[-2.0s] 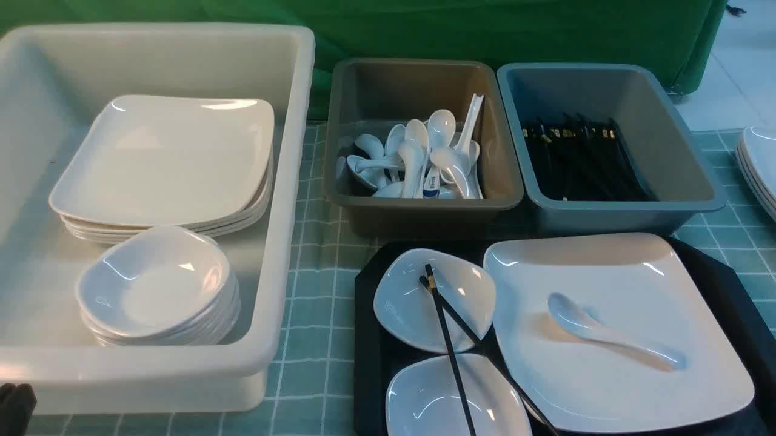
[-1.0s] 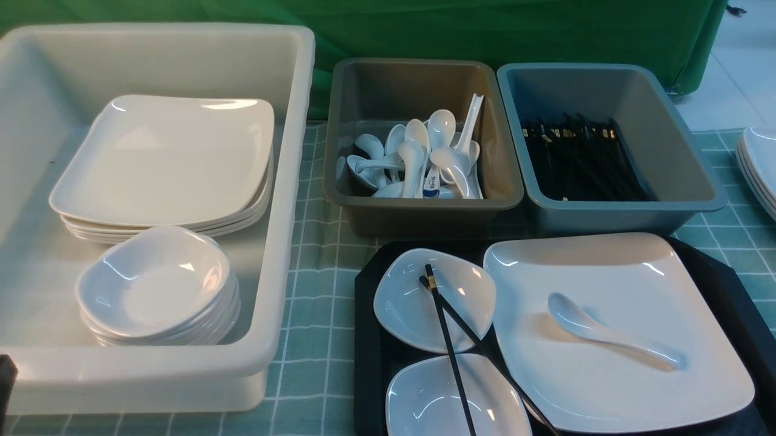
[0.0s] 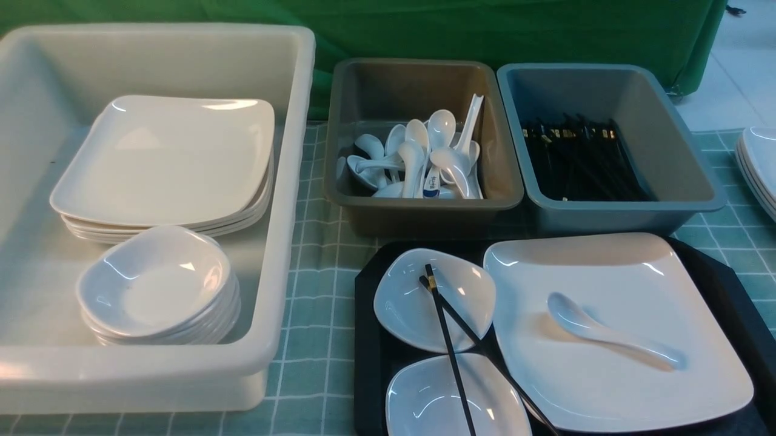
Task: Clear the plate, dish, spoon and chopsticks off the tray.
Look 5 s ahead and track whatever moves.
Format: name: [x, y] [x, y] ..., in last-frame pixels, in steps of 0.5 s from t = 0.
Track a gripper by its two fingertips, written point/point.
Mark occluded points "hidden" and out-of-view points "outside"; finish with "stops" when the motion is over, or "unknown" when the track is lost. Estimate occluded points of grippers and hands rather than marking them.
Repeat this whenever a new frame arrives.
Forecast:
black chopstick: [451, 354] [451, 354] [451, 354] [451, 354] [501, 360] [554, 319] [592, 178] [602, 112] [595, 115] [589, 136] [582, 157]
black chopstick: [489, 355] [489, 355] [489, 355] [489, 355] [503, 361] [557, 320] [596, 178] [606, 111] [600, 114] [594, 136] [588, 159]
robot's left gripper: outside [93, 376]/[93, 376] [116, 373]/[116, 373] [183, 399]/[183, 399] [183, 398]/[183, 398] [191, 398]/[191, 398] [214, 399]/[214, 399] [219, 402]/[219, 402] [229, 391]/[229, 391] [229, 392]/[229, 392] [236, 363]/[236, 363]
robot's right gripper: outside [568, 285]/[584, 274] [434, 274]/[474, 249] [416, 319]/[453, 296] [436, 319]/[441, 316] [452, 269]/[457, 266] [544, 84]/[548, 86] [589, 58]/[593, 61] [581, 71]/[603, 80] [659, 70]/[662, 69] [638, 338]/[670, 306]

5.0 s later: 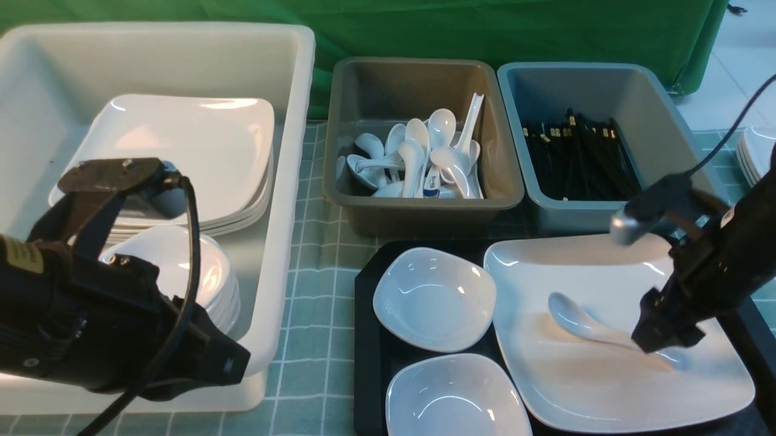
white soup spoon: [611, 332] [609, 326] [534, 111] [446, 149] [441, 155] stops
small white dish: [458, 408] [458, 408] [458, 408] [458, 408] [458, 408] [458, 408] [458, 408] [456, 424] [446, 406] [213, 197] [151, 219]
robot's left gripper: [236, 363]/[236, 363] [234, 364]/[234, 364] [231, 364]/[231, 364] [231, 374]/[232, 374] [362, 387]/[362, 387] [403, 367]/[428, 387] [401, 357]/[438, 395] [401, 413]/[416, 426] [409, 350]/[411, 352] [189, 156]/[192, 156] [60, 243]/[62, 242]
robot's right gripper: [638, 338]/[670, 306] [612, 347]/[630, 325] [542, 145]/[555, 139] [442, 112]/[483, 105] [681, 67]/[683, 65] outside outside outside outside outside outside

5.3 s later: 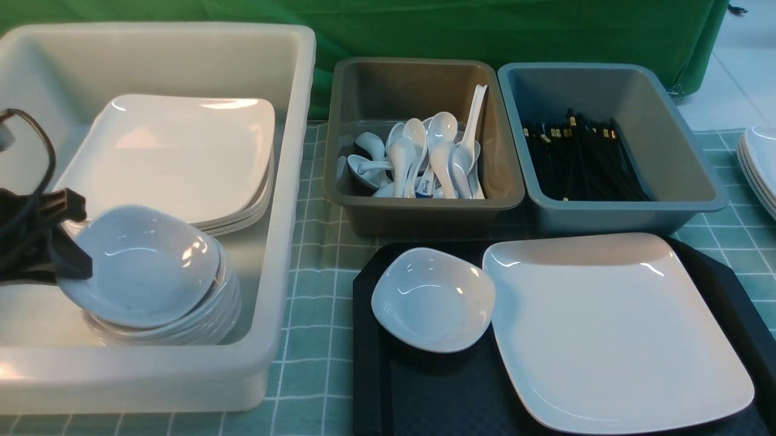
small white dish: [139, 266] [148, 272] [154, 276] stops
small white dish: [434, 300] [434, 300] [434, 300] [434, 300] [434, 300] [447, 316] [442, 288] [233, 153] [163, 197] [152, 261] [156, 272]
robot's left gripper: [75, 271]/[85, 267] [57, 149]/[106, 144] [395, 277]/[403, 281] [383, 256]/[426, 278] [397, 272]/[440, 291] [406, 294]/[418, 299] [400, 267]/[401, 267] [197, 94]/[200, 94] [83, 215]/[85, 215] [70, 241]/[104, 241] [137, 199]/[146, 201]
robot's right gripper: outside outside outside outside outside outside outside outside outside outside [604, 316]/[614, 307]

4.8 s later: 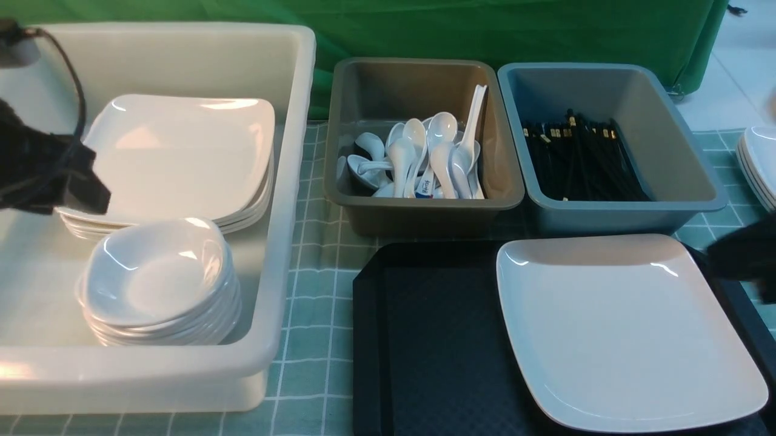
white square plate: [628, 332] [628, 332] [628, 332] [627, 329] [585, 297] [544, 265] [485, 133] [361, 53] [202, 52] [125, 92] [128, 140]
robot's left gripper: [60, 201]/[105, 202] [209, 267]/[209, 267] [193, 333]/[193, 333] [193, 331]/[193, 331] [177, 327]/[178, 327] [158, 321]/[159, 322] [23, 227]/[24, 227] outside outside stops
robot's right gripper: [705, 255]/[713, 250] [534, 391]/[573, 343] [521, 425]/[560, 380] [533, 414]/[549, 396] [515, 355]/[523, 347] [523, 281]/[529, 276] [510, 107]/[517, 102] outside [201, 75]/[203, 68] [180, 158]/[180, 152] [164, 199]/[163, 193]

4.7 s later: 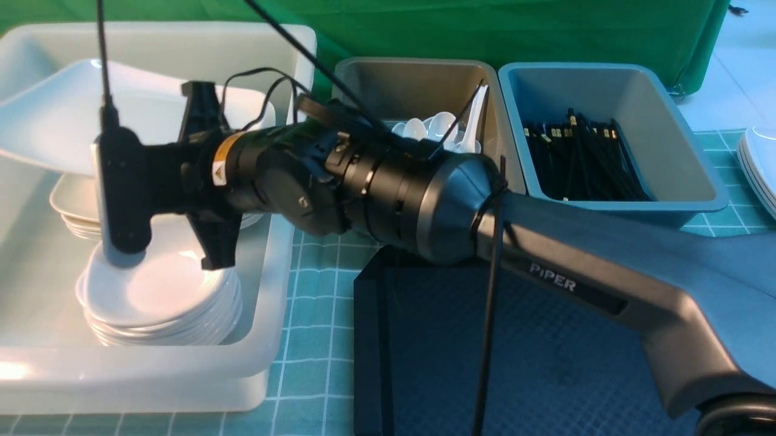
white square plate: [124, 122] [131, 153] [148, 162] [164, 159] stops
robot's left gripper: outside outside outside outside [95, 201]/[96, 201] [94, 182]/[95, 183] [3, 290]/[5, 290] outside outside [10, 396]/[12, 396] [10, 396]/[12, 396]
robot's right gripper: [163, 183]/[162, 176] [166, 207]/[165, 197] [160, 201]/[158, 174] [202, 113]/[207, 102] outside outside outside outside stops

